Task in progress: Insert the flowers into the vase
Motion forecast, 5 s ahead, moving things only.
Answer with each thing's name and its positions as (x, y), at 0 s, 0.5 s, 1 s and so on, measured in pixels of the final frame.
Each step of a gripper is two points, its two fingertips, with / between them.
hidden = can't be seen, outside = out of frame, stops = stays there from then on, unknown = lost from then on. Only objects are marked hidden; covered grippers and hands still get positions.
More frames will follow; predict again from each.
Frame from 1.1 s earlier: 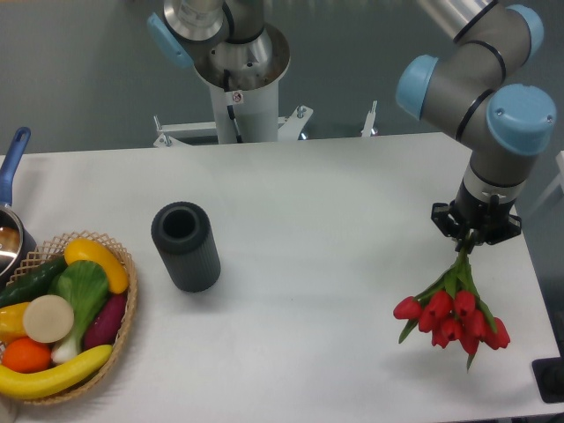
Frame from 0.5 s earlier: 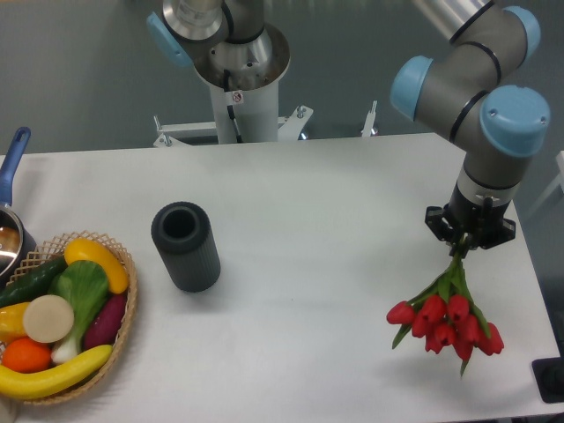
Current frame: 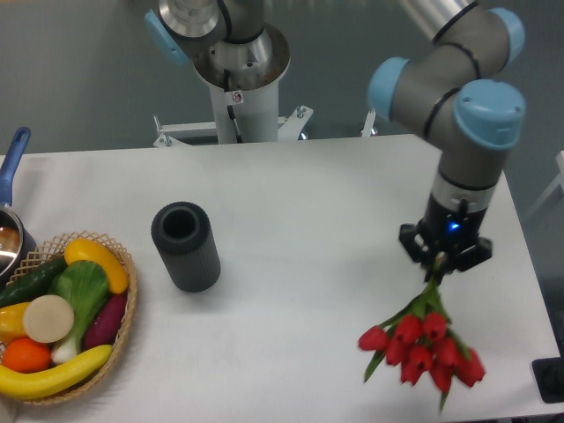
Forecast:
red tulip bouquet: (424, 340) (343, 368) (246, 337) (160, 242) (112, 150) (119, 129) (124, 139) (126, 151) (128, 163) (135, 182) (142, 200)
gripper: (433, 277)/(433, 277) (362, 316)/(362, 316) (287, 324)/(287, 324) (187, 243)/(187, 243) (151, 186)/(151, 186) (162, 172)/(162, 172) (163, 178)/(163, 178) (161, 185)/(161, 185) (163, 196)/(161, 194) (174, 218)/(168, 211) (186, 229)/(161, 198)

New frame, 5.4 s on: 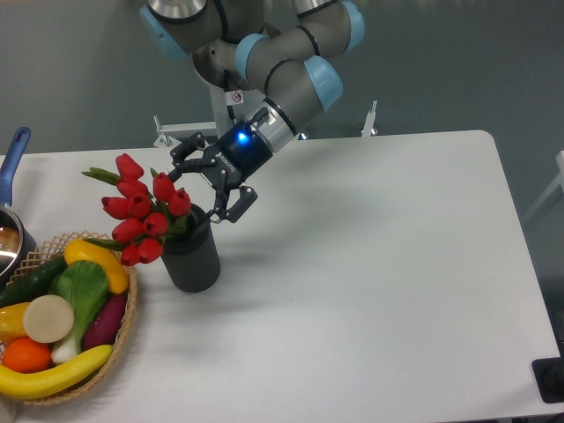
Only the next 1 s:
gripper: (196, 228)/(164, 190) (240, 194)/(199, 164) (341, 191)/(289, 170)

